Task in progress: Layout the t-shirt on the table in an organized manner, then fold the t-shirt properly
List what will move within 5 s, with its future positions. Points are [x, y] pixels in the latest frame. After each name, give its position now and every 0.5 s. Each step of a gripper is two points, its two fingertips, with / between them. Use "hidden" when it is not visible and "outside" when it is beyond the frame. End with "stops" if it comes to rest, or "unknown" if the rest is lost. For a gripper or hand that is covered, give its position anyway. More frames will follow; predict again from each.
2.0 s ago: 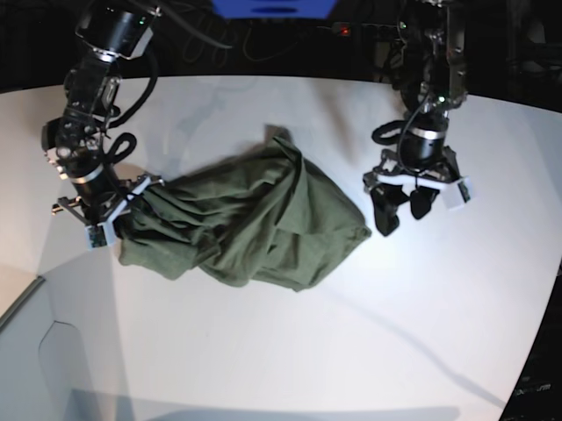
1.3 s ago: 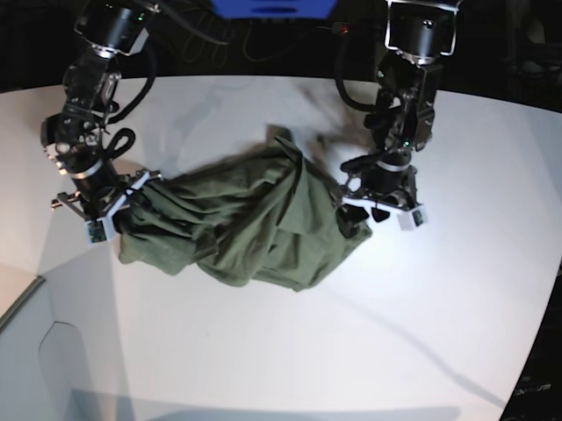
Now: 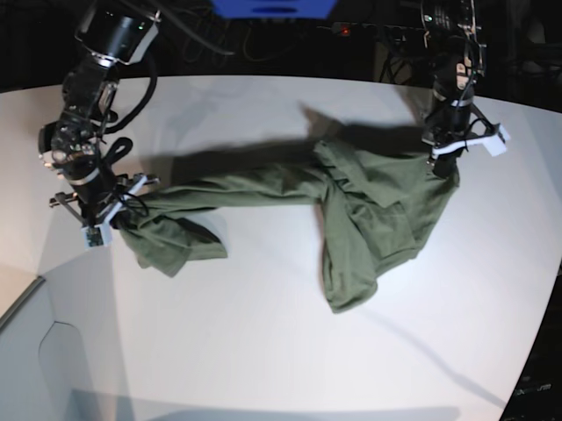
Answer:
green t-shirt: [327, 207] [328, 203] [329, 200] [318, 203] [318, 203] [318, 203] [317, 205] [313, 215] [338, 276] [330, 345] [333, 373]
robot's left gripper: [446, 172]/[446, 172] [444, 156]/[443, 157] [446, 156]/[446, 157] [446, 152]/[446, 152] [446, 153]/[446, 153] [448, 149]/[448, 149] [448, 148]/[448, 149] [454, 139]/[454, 140] [482, 227]/[482, 228] [516, 405]/[516, 406] outside
robot's right gripper: [123, 224]/[120, 225] [107, 207]/[104, 207] [127, 249]/[123, 251] [148, 237]/[118, 252] [285, 189]/[263, 216] [345, 160]/[330, 189] [345, 160]/[335, 181] [320, 246]/[317, 250] [261, 362]/[257, 365] outside outside

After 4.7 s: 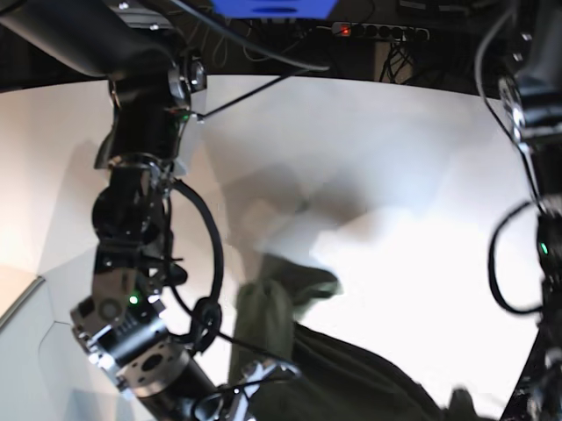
green t-shirt: [327, 373] [336, 369] [338, 331] [335, 238] [323, 217] [324, 216] [324, 216] [324, 216] [343, 229] [332, 327] [283, 346]
robot's left gripper: outside outside outside [479, 255]/[479, 256] [465, 209]/[465, 210] [465, 198]/[464, 198] [465, 199]/[464, 199] [465, 199]/[465, 200] [466, 218]/[466, 218] [497, 397]/[496, 397] outside
robot's right gripper: outside outside [277, 368]/[272, 371] [295, 197]/[292, 201] [279, 175]/[256, 198] [292, 220]/[267, 244] [336, 185]/[316, 212] [328, 189]/[315, 207] [307, 243]/[306, 245] [206, 391]/[203, 392] outside

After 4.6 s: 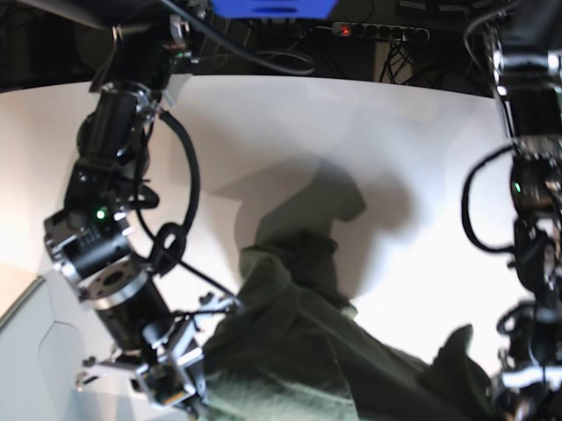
green t-shirt: [327, 358] [267, 342] [219, 294] [206, 248] [213, 244] [213, 241] [213, 240] [239, 251] [281, 229] [306, 218] [299, 289]
robot's left gripper: outside outside outside [250, 357]/[209, 343] [358, 270]/[307, 261] [371, 244]/[324, 250] [343, 247]/[315, 252] [370, 273]/[368, 273] [486, 203]/[485, 203] [544, 228]/[543, 229] outside
robot's right gripper: [201, 407]/[198, 409] outside [89, 307]/[86, 307] [96, 262]/[93, 262] [101, 259]/[98, 259] [104, 254]/[101, 254] [104, 247]/[101, 247] [104, 248]/[101, 248] [101, 230]/[98, 230] [115, 278]/[112, 278] [65, 395]/[62, 394]

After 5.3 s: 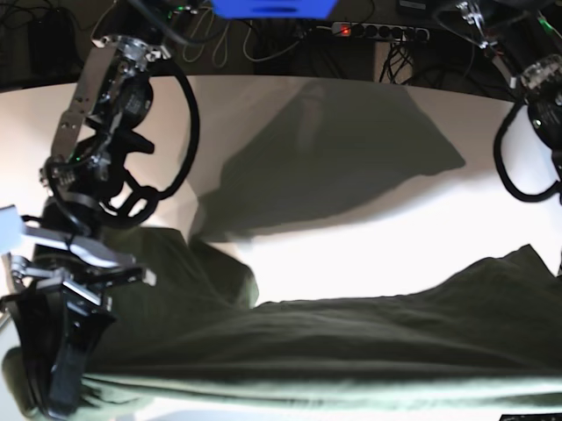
green t-shirt: [294, 332] [307, 305] [329, 338] [300, 392] [246, 417] [279, 294] [294, 250] [304, 238] [307, 228] stops
robot's left gripper: outside outside outside outside outside [471, 289]/[470, 290] [498, 227]/[498, 227] [512, 224]/[511, 225] [546, 202]/[536, 229] [505, 244]/[494, 271] [488, 225]/[470, 249]
robot's right gripper: [49, 411]/[45, 411] outside outside outside outside [123, 275]/[120, 276] [153, 177]/[151, 177] [205, 139]/[181, 145] [170, 192]/[145, 196] [155, 213]/[154, 213] [156, 216]/[155, 216]

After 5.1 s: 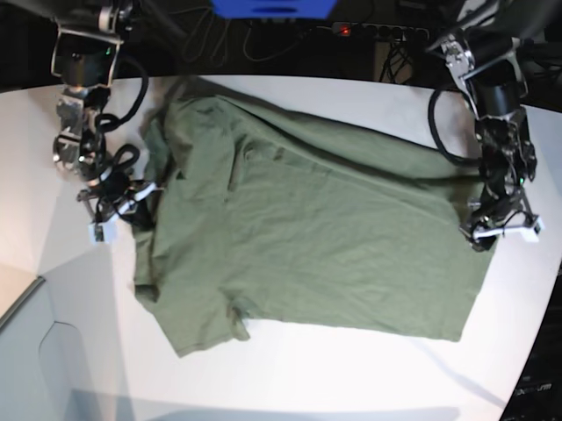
green t-shirt: [307, 226] [299, 230] [299, 230] [297, 230] [284, 240] [278, 244] stops
robot's left gripper: [495, 220]/[477, 244] [504, 230]/[485, 255] [527, 220]/[503, 242] [517, 178]/[495, 200] [497, 195]/[477, 218] [501, 199]/[481, 223] [493, 226]/[467, 244] [478, 220]/[450, 236] [479, 220]/[453, 234] [475, 220]/[457, 231] [475, 221]/[459, 229]
robot's right gripper: [145, 223]/[144, 223] [117, 303]/[116, 303] [128, 265]/[127, 265] [143, 211]/[142, 211] [124, 256]/[123, 256] [105, 286]/[104, 286] [126, 240]/[125, 241] [126, 236]/[125, 236] stops

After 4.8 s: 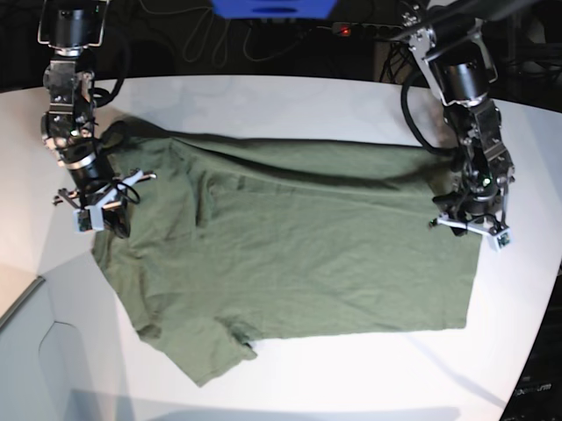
robot's left gripper: [474, 221]/[458, 230] [471, 215]/[456, 223] [463, 219]/[462, 219] [476, 234]/[475, 234] [471, 224]/[470, 224] [473, 218]/[465, 222] [468, 216]/[468, 216] [478, 223]/[475, 225] [474, 214]/[455, 225] [465, 222]/[465, 222] [519, 204]/[505, 215]
robot's right gripper: [127, 235]/[125, 235] [126, 235]/[125, 235] [126, 235]/[125, 235] [130, 234]/[122, 235] [161, 217]/[132, 224] [163, 204]/[135, 210] stops

